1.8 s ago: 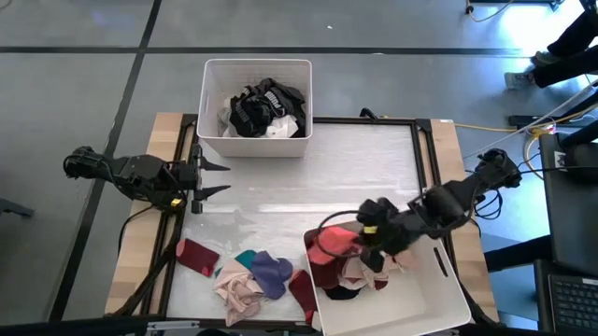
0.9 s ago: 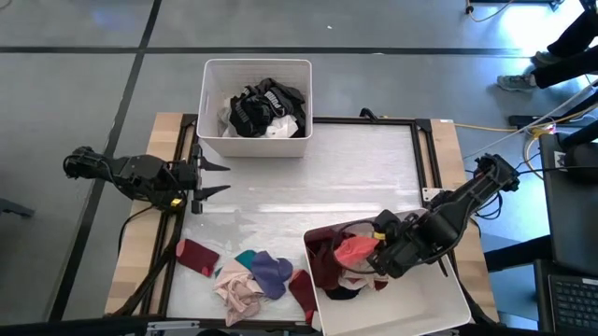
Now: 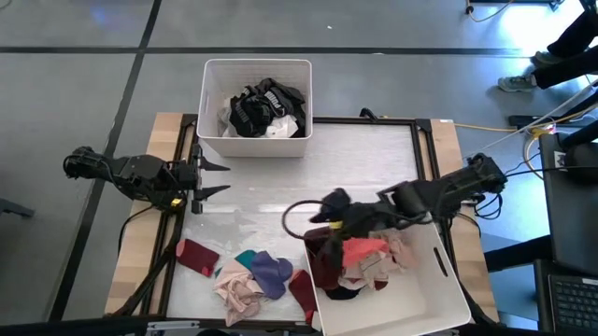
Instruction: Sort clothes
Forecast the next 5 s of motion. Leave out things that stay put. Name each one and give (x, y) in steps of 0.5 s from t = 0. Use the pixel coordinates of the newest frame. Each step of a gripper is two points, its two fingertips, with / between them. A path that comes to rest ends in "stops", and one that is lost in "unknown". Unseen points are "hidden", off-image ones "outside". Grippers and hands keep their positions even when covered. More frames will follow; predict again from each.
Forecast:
pale pink garment: (238, 291) (238, 291) (238, 291) (238, 291) (238, 291) (238, 291) (238, 291) (238, 291) (236, 285) (233, 280) (231, 266)
robot's right gripper: (307, 239)/(312, 222) (273, 234)/(274, 216) (255, 227)/(255, 209) (244, 225)/(244, 208) (241, 242)/(238, 227) (240, 255)/(235, 240) (235, 264)/(229, 249) (240, 278)/(234, 265) (243, 281)/(238, 269) (236, 269)/(236, 267) (235, 248)/(235, 247)

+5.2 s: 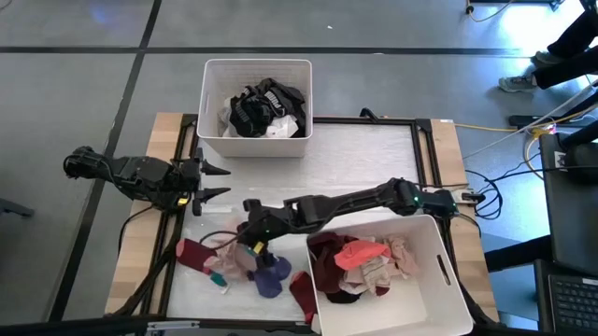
pale pink garment: (231, 259) (248, 238) (279, 233) (320, 246) (354, 259) (360, 278) (355, 280) (364, 316) stops
robot's right gripper: (237, 242)/(237, 241) (254, 232)/(254, 232) (282, 221)/(282, 220) (332, 228)/(332, 227) (369, 256)/(369, 255) (378, 273)/(379, 273) (370, 264)/(375, 260) (334, 250)/(344, 237) (275, 237)/(280, 221) (258, 238)/(261, 223) (259, 252)/(260, 238)

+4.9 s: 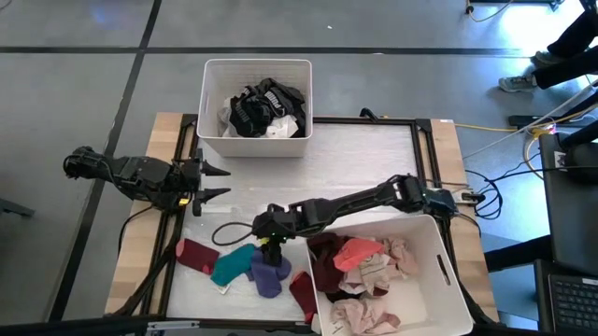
purple sock: (265, 273) (265, 273) (265, 273) (265, 273) (265, 273) (265, 273) (265, 273) (265, 273) (262, 269) (262, 259) (273, 252)
robot's right gripper: (258, 250)/(260, 236) (259, 258)/(259, 244) (260, 260)/(260, 250) (259, 256)/(259, 250) (260, 259)/(260, 253) (256, 256)/(256, 241) (257, 262)/(256, 248) (261, 259)/(260, 248) (259, 255)/(258, 253) (258, 247)/(258, 245) (271, 245)/(271, 244)

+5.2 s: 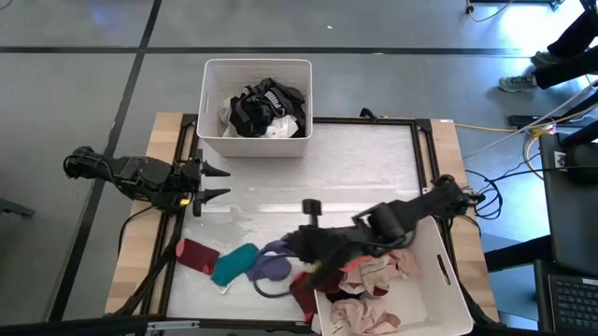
purple sock: (278, 250) (319, 246) (341, 259) (358, 284) (351, 297) (355, 313) stops
robot's right gripper: (281, 245)/(281, 243) (323, 243)/(323, 242) (351, 254)/(351, 253) (361, 277)/(362, 276) (352, 274)/(360, 264) (307, 244)/(315, 229) (274, 226)/(279, 212) (270, 237)/(273, 223) (268, 258)/(269, 245) (266, 261)/(267, 249) (267, 259)/(267, 254)

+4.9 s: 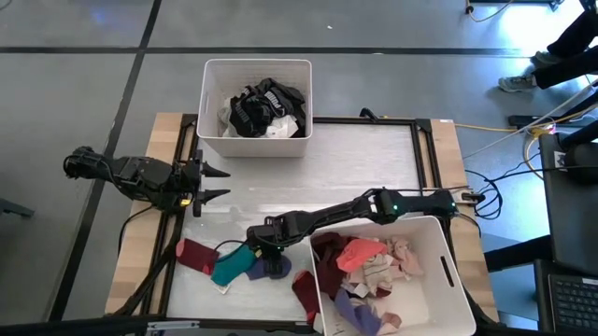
purple sock: (269, 268) (269, 268) (268, 253) (269, 252) (267, 252) (266, 250) (266, 243) (264, 234) (268, 226) (309, 234) (343, 259)
teal sock: (234, 265) (234, 265) (235, 254) (236, 253) (235, 253) (235, 253) (244, 249) (253, 245) (249, 246) stops
robot's right gripper: (267, 259)/(267, 253) (267, 260)/(267, 250) (268, 242)/(269, 230) (266, 249)/(267, 236) (270, 254)/(271, 241) (270, 249)/(270, 247) (270, 241)/(270, 240) (272, 234)/(272, 233) (282, 226)/(282, 225) (322, 236)/(322, 234) (356, 264)/(357, 262)

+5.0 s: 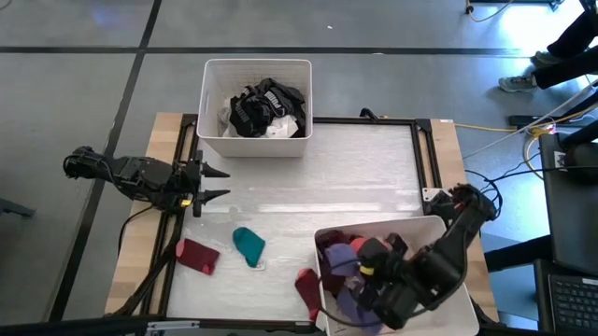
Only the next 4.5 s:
purple sock: (343, 259) (349, 264) (352, 279) stops
robot's right gripper: (356, 264)/(357, 262) (361, 272)/(366, 267) (353, 271)/(364, 259) (292, 266)/(298, 250) (264, 266)/(266, 249) (248, 268)/(248, 251) (250, 281)/(249, 266) (278, 289)/(276, 274) (297, 285)/(294, 271) (302, 281)/(297, 267)

